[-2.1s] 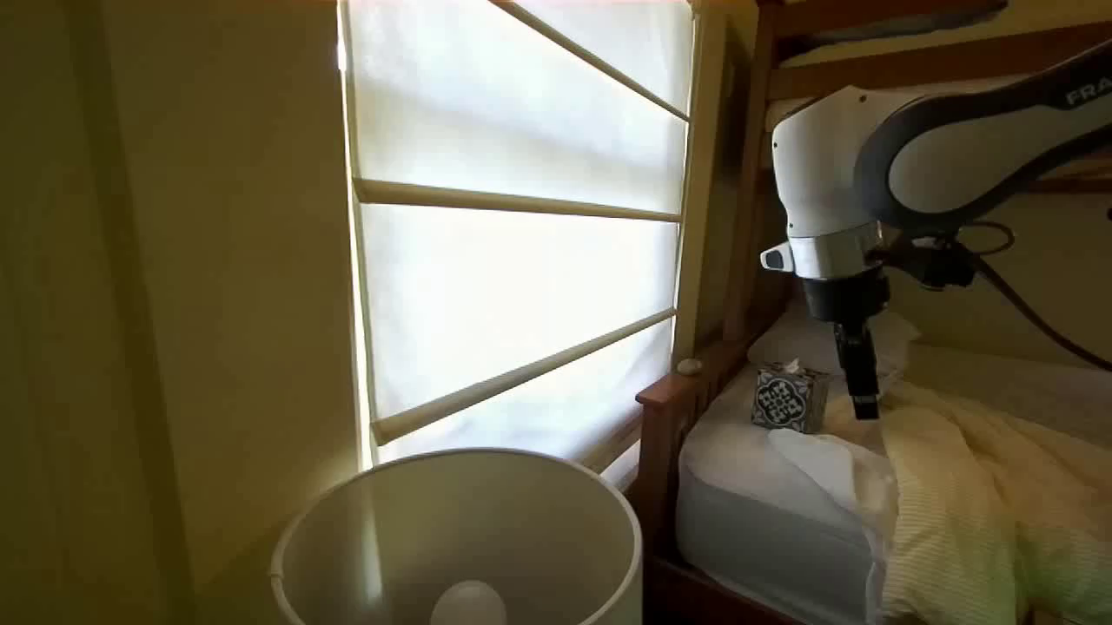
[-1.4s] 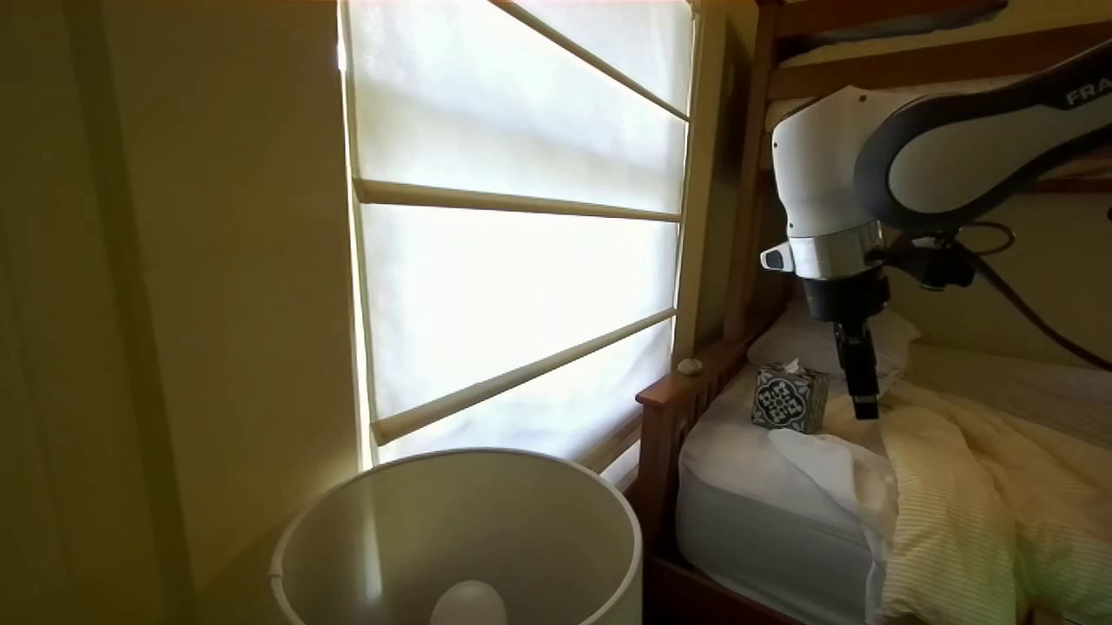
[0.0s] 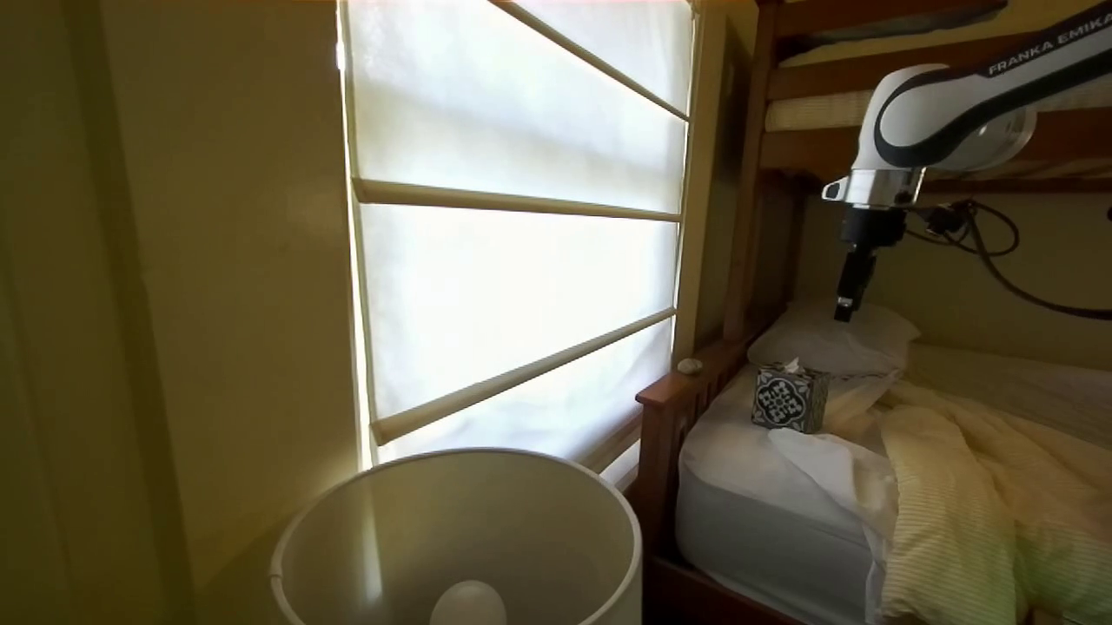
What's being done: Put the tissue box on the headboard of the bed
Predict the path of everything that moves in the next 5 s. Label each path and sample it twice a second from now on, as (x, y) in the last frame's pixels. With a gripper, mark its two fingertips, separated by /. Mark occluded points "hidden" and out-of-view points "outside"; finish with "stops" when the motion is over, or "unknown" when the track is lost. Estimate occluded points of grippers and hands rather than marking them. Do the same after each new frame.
black and white patterned tissue box: (789, 399) (789, 399) (789, 399) (789, 399) (789, 399) (789, 399) (789, 399) (789, 399) (790, 400) (797, 397) (821, 379)
gripper: (852, 310)/(843, 321) (842, 307)/(818, 316) (833, 313)/(811, 322) (825, 337)/(809, 343) (818, 344)/(801, 351) (787, 362)/(765, 370) (791, 369)/(767, 378) (791, 381)/(769, 393) (794, 382)/(777, 392) (797, 388)/(791, 391) (824, 362)/(823, 362)

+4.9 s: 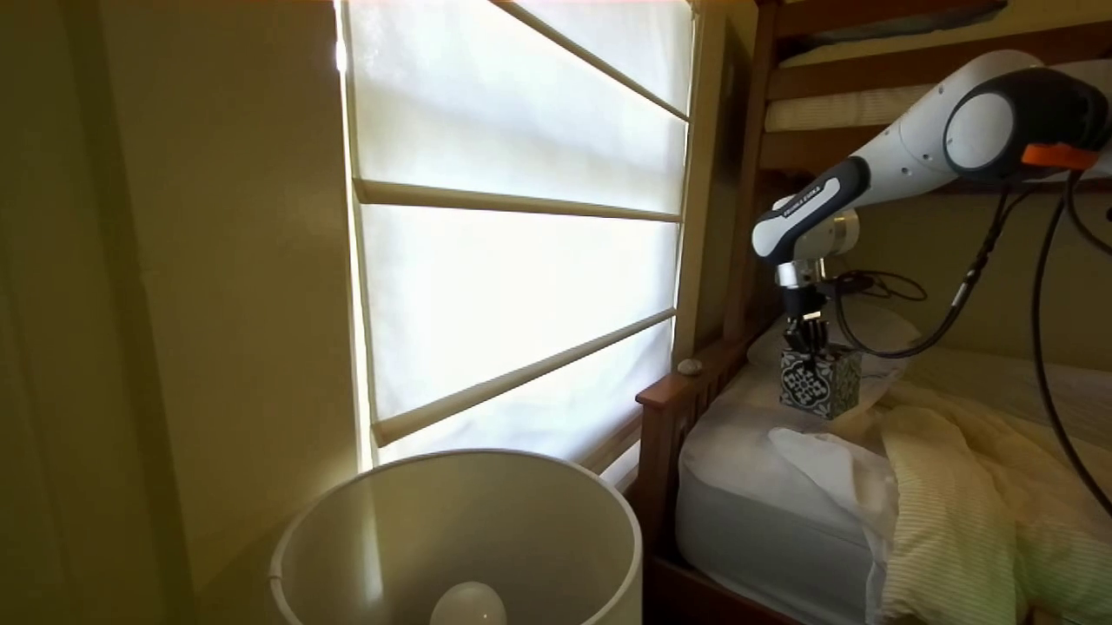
black and white patterned tissue box: (820, 380) (825, 375) (820, 407) (819, 424) (795, 380) (773, 309) (755, 302) (732, 309) (713, 314) (698, 317) (678, 328)
gripper: (815, 369)/(813, 370) (834, 362)/(834, 363) (831, 402)/(832, 403) (840, 419)/(841, 420) (803, 372)/(804, 374) (786, 278)/(786, 279) (768, 288)/(768, 288) (717, 283)/(715, 283) (704, 298)/(702, 298) (694, 295)/(692, 295) (680, 320)/(679, 320)

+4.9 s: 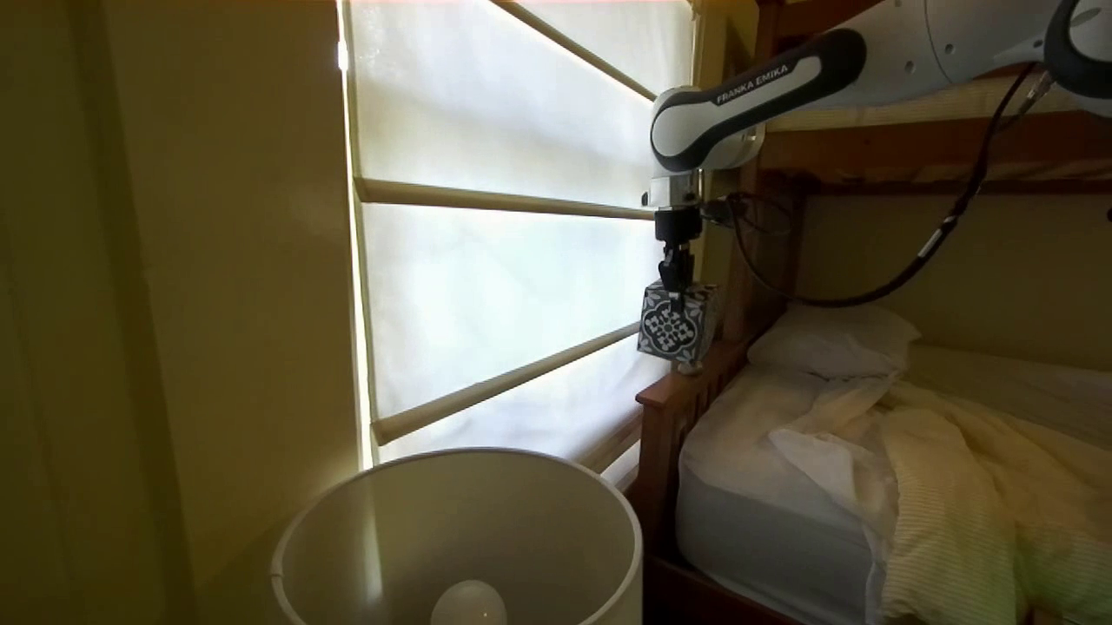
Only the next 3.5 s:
black and white patterned tissue box: (678, 323) (679, 344) (680, 354) (676, 352) (671, 355) (669, 362) stops
gripper: (681, 310)/(680, 310) (678, 338)/(677, 339) (679, 343)/(678, 344) (677, 338)/(675, 339) (668, 341)/(667, 342) (669, 349)/(667, 350) (672, 337)/(660, 343) (686, 299)/(664, 309)

